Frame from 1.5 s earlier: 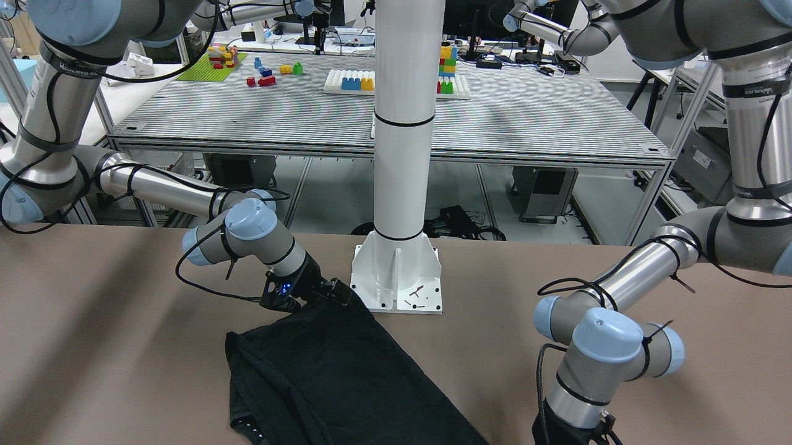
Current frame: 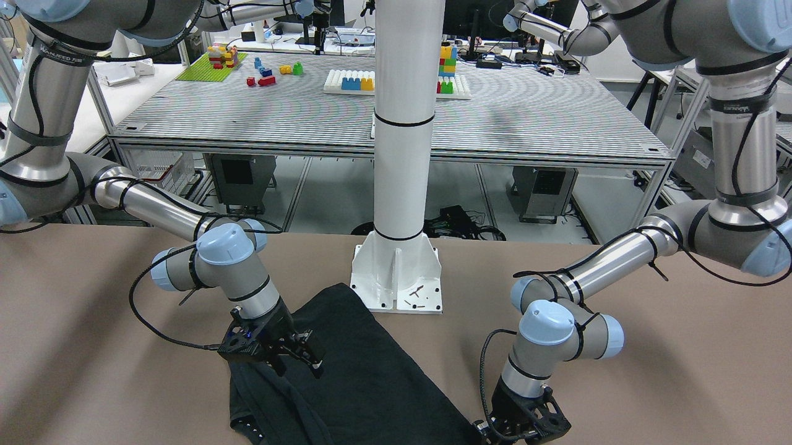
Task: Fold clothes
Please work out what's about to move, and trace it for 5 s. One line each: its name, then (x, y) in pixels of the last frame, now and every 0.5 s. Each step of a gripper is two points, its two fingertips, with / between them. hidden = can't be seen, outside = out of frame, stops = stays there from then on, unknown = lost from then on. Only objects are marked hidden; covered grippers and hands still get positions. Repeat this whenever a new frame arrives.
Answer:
black T-shirt: (339, 391) (339, 391) (362, 401) (387, 412) (395, 417) (404, 423) (410, 426) stops
left gripper: (319, 373)/(281, 372) (319, 373)/(281, 372) (315, 373)/(277, 375) (314, 375)/(275, 379) (329, 385)/(287, 389) (344, 396)/(298, 399) (355, 396)/(315, 400) (360, 383)/(340, 385) (364, 373)/(358, 375) stops

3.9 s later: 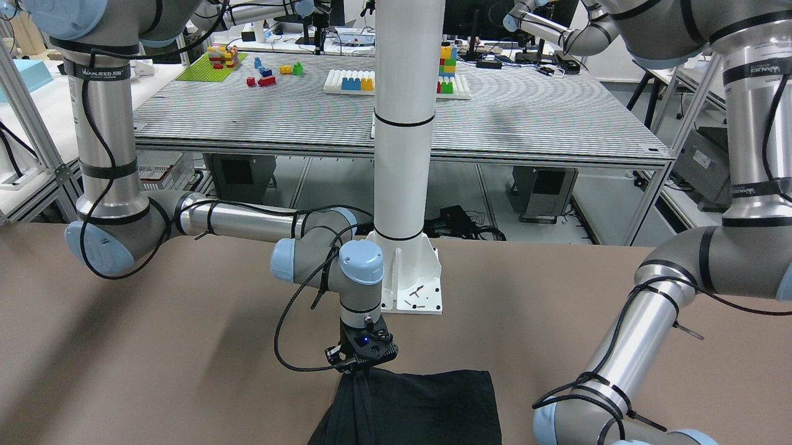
black T-shirt: (410, 426) (410, 426) (410, 426) (410, 426) (396, 409) (390, 402) stops
left gripper: (364, 373)/(358, 375) (364, 373)/(358, 375) (364, 373)/(358, 375) (364, 373)/(358, 375) (343, 342)/(338, 342) (333, 331)/(327, 331) (330, 336)/(324, 337) (351, 343)/(321, 340) (352, 344)/(327, 337) (352, 347)/(334, 340) (352, 351)/(341, 347)

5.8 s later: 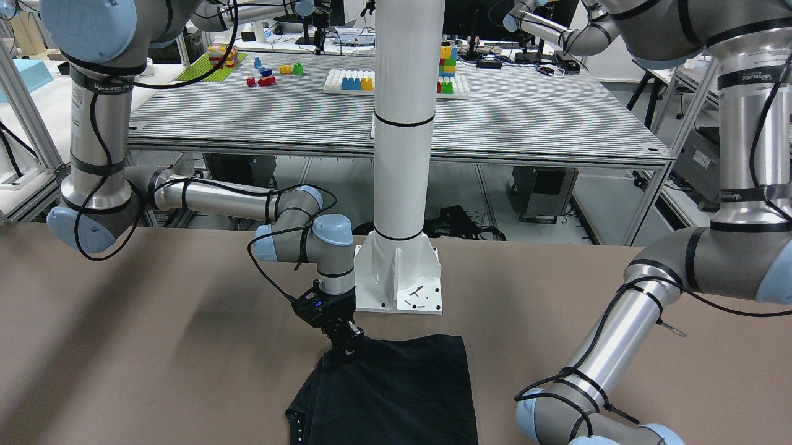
left gripper: (351, 352)/(345, 351) (350, 352)/(344, 351) (349, 352)/(342, 351) (348, 350)/(342, 349) (348, 345)/(343, 343) (349, 339)/(344, 338) (349, 336)/(344, 335) (350, 336)/(345, 335) (350, 335)/(345, 334) (350, 330)/(345, 329) (348, 324)/(344, 323)
right gripper: outside outside outside outside outside outside outside outside (453, 339)/(467, 345) (455, 334)/(462, 338) (456, 325)/(461, 327)

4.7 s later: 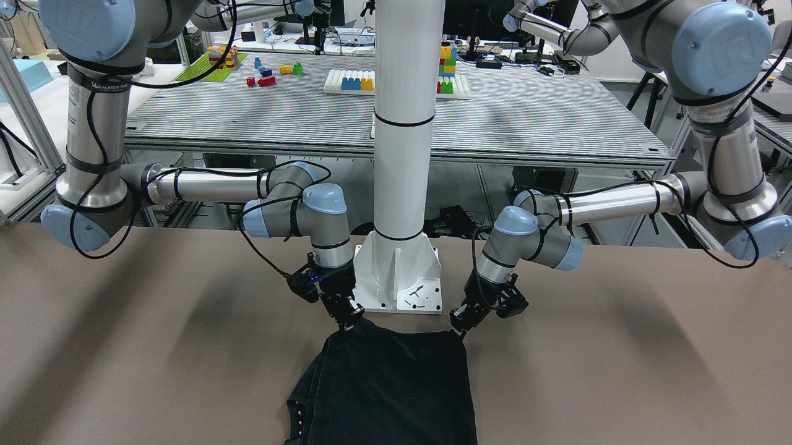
black T-shirt: (387, 396) (386, 393) (382, 424) hidden hidden hidden hidden hidden hidden hidden hidden
left gripper: (350, 329)/(345, 328) (347, 327)/(342, 326) (339, 394)/(332, 393) outside outside outside outside outside outside outside outside
right gripper: (455, 333)/(460, 335) (458, 327)/(463, 330) (478, 413)/(485, 415) outside outside outside outside outside outside outside outside

